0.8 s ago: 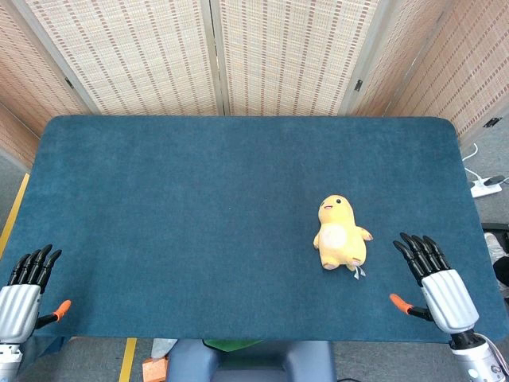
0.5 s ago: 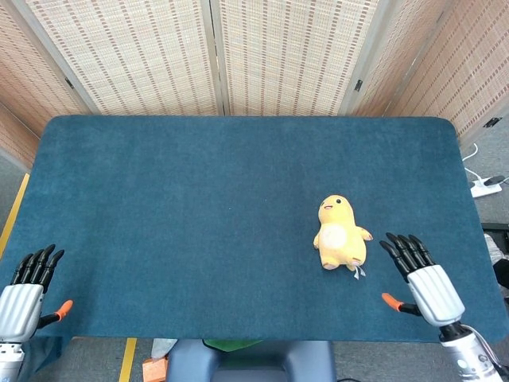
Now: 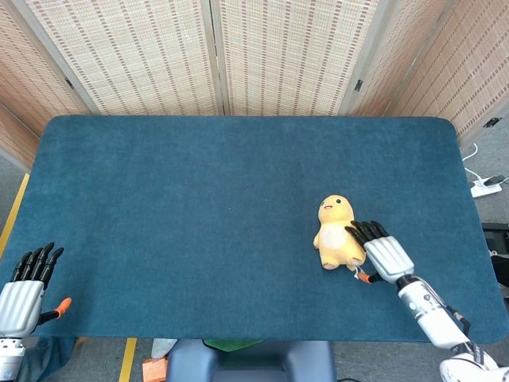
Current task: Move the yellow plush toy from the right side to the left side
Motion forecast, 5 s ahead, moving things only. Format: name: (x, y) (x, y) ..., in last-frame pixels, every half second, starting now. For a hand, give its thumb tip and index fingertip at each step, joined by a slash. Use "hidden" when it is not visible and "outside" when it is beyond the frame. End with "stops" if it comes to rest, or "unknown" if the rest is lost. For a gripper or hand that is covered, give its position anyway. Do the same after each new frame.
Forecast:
yellow plush toy: (340, 234) (313, 233) (242, 251) (216, 253) (218, 250) (218, 250) (218, 250) (223, 248) (185, 239) (136, 256) (126, 264)
left robot hand: (70, 298)/(63, 248) (71, 298)/(64, 248) (71, 300)/(65, 250) (72, 302)/(66, 252) (77, 303)/(72, 254) (125, 297)/(130, 250) (190, 291)/(208, 247) (223, 282)/(244, 247) (194, 269)/(207, 239) (145, 280)/(157, 253) (134, 296)/(146, 253)
right robot hand: (359, 275)/(345, 228) (333, 264)/(315, 227) (265, 274)/(242, 244) (233, 280)/(203, 248) (278, 285)/(254, 244) (355, 295)/(348, 244) (392, 300)/(394, 244) (396, 304)/(398, 247) (390, 312)/(387, 254) (388, 315)/(385, 258) (386, 317)/(382, 260)

